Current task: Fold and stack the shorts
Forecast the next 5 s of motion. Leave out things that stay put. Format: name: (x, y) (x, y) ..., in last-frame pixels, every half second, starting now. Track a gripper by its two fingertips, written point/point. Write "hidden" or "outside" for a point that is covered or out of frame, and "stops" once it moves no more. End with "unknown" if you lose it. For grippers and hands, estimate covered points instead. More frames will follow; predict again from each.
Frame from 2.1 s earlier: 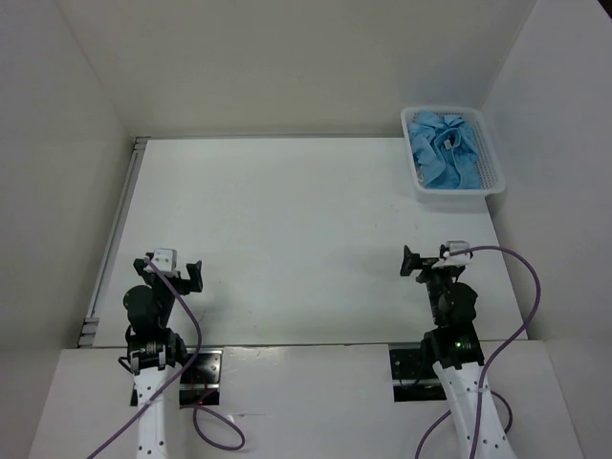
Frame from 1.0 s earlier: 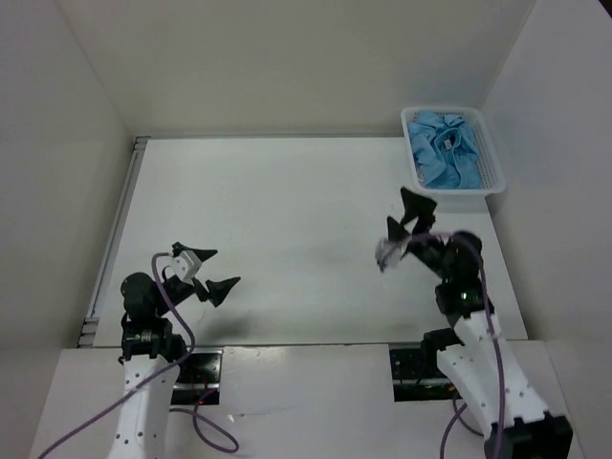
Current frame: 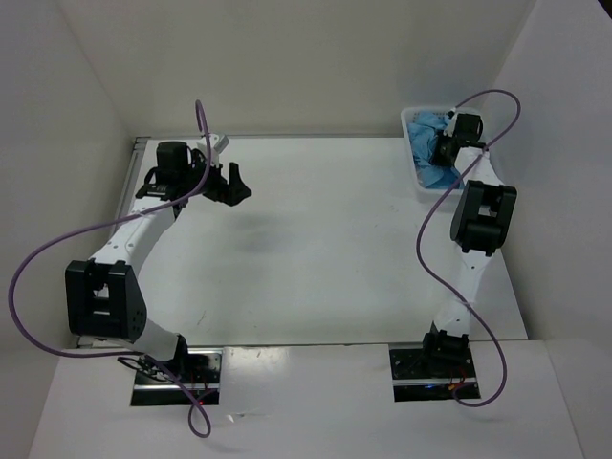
light blue drawstring shorts: (443, 150) (448, 145) (394, 93) (309, 229) (295, 262) (295, 262) (277, 242) (258, 220) stops
robot's left gripper: (229, 182)/(251, 192) (220, 184)/(245, 195) (197, 172)/(227, 186) (186, 181)/(217, 193) (254, 235)/(273, 251) (273, 286)/(284, 298) (236, 236)/(236, 236) (213, 228)/(233, 233) (221, 241)/(237, 245) (231, 250)/(231, 250) (231, 249)/(231, 249)
robot's right gripper: (431, 161)/(432, 161) (456, 100)/(456, 100) outside (342, 112)/(350, 110) (354, 181)/(376, 174) (352, 200)/(373, 192) (351, 222)/(359, 216) (330, 227)/(339, 218) (330, 189)/(341, 184) (326, 187)/(337, 184) (330, 170)/(344, 170)

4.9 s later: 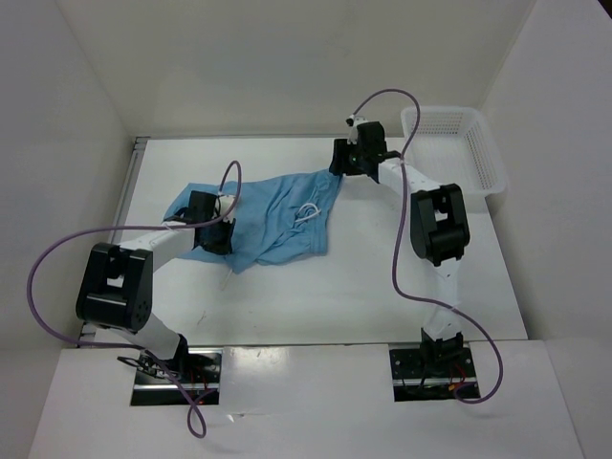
light blue drawstring shorts: (258, 220) (258, 219) (260, 216) (274, 194) (287, 177) (289, 184) (293, 216) (298, 231) stops
robot's left gripper: (231, 251)/(231, 251) (231, 240)/(231, 240) (225, 230)/(225, 230) (190, 182)/(190, 182) (151, 152)/(151, 152) (131, 148)/(131, 148) (186, 149)/(186, 149) (197, 169)/(219, 171) (241, 269)/(260, 278) (248, 273)/(263, 280) (249, 258)/(249, 258)
robot's right gripper: (329, 170)/(343, 169) (329, 180)/(343, 182) (334, 172)/(334, 172) (345, 128)/(345, 128) (367, 110)/(367, 110) (391, 112)/(391, 112) (359, 126)/(359, 126) (348, 158)/(361, 158) (360, 202)/(375, 196) (357, 219)/(373, 212) (362, 219)/(362, 219)

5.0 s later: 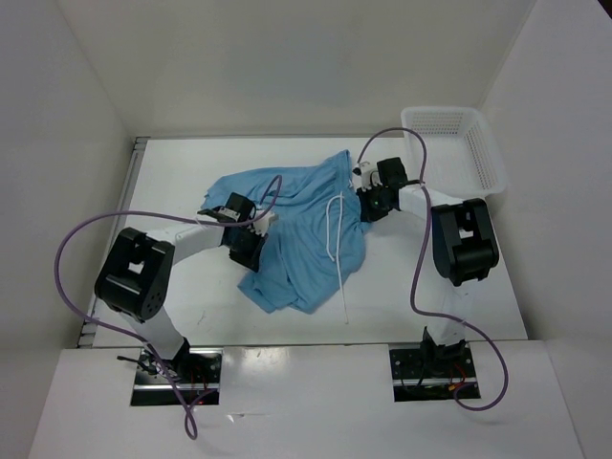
light blue drawstring shorts: (298, 232) (271, 212) (271, 212) (271, 212) (271, 214) (274, 228) (280, 253) (283, 266) (283, 266) (283, 266) (284, 259)
robot's left gripper: (256, 268)/(256, 268) (196, 191)/(221, 195) (187, 255)/(214, 261) (196, 266)/(206, 268) (202, 268)/(202, 268) (193, 288)/(193, 288) (182, 302)/(201, 307) (198, 242)/(221, 246) (219, 196)/(239, 197) (233, 197)/(241, 198) (246, 198)/(246, 198)
robot's right gripper: (362, 219)/(362, 219) (344, 226)/(344, 226) (346, 227)/(357, 216) (350, 244)/(352, 224) (352, 234)/(352, 234) (359, 263)/(359, 263) (386, 310)/(369, 283) (347, 225)/(357, 204) (356, 213)/(371, 203) (369, 225)/(385, 214) (373, 225)/(373, 225)

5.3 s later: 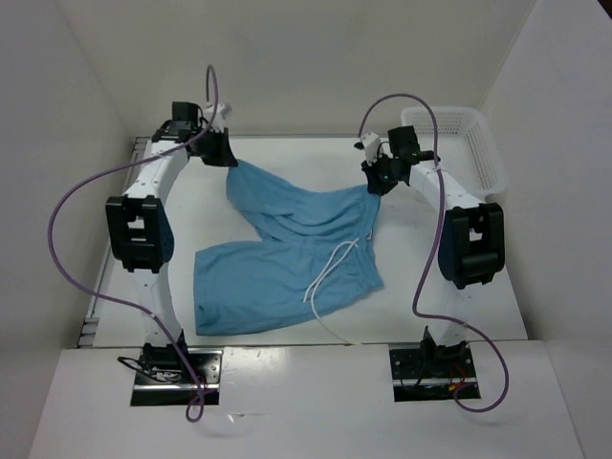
robot's left gripper: (236, 164)/(236, 164) (208, 248)/(216, 248) (201, 227)/(215, 227) (203, 234)/(217, 233) (211, 236)/(211, 236) (197, 166)/(197, 166) (198, 220)/(198, 220) (199, 195)/(200, 195) (196, 199)/(209, 199) (206, 220)/(217, 219) (203, 217)/(214, 216)
robot's right gripper: (370, 190)/(370, 190) (350, 218)/(350, 218) (354, 231)/(354, 230) (355, 232)/(355, 232) (355, 229)/(356, 229) (361, 201)/(361, 201) (359, 199)/(359, 199) (356, 202)/(356, 202) (356, 204)/(356, 204) (354, 209)/(354, 209) (354, 209)/(354, 209)

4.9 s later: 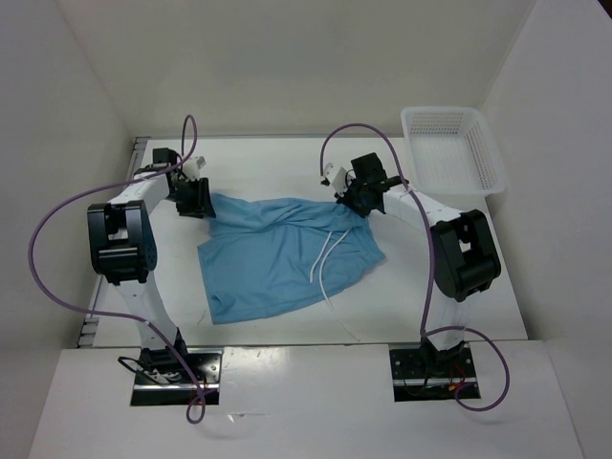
robot's left gripper: (203, 216)/(215, 215) (203, 212)/(214, 211) (206, 210)/(216, 210) (215, 211)/(225, 211) (216, 212)/(227, 212) (226, 209)/(226, 209) (232, 225)/(245, 227) (219, 224)/(234, 226) (215, 221)/(230, 223) (219, 219)/(234, 220) (214, 220)/(229, 220)

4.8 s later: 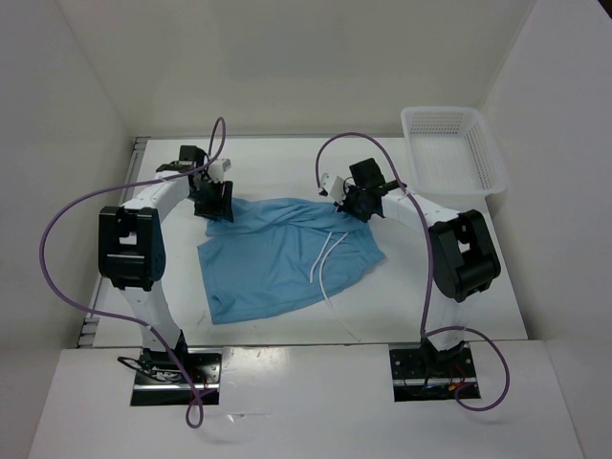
robot's left gripper: (218, 219)/(233, 220) (209, 220)/(224, 220) (212, 219)/(226, 219) (222, 218)/(222, 218) (204, 188)/(204, 188) (195, 216)/(196, 216) (200, 262)/(208, 260) (216, 257)/(226, 260) (212, 263)/(222, 266) (216, 263)/(216, 263) (211, 259)/(220, 262)
robot's right gripper: (355, 213)/(355, 213) (356, 216)/(356, 215) (356, 216)/(356, 215) (356, 215)/(356, 215) (362, 198)/(362, 198) (363, 189)/(363, 189) (355, 221)/(355, 221) (355, 225)/(355, 224) (355, 224)/(355, 224) (356, 224)/(356, 224) (356, 220)/(356, 219)

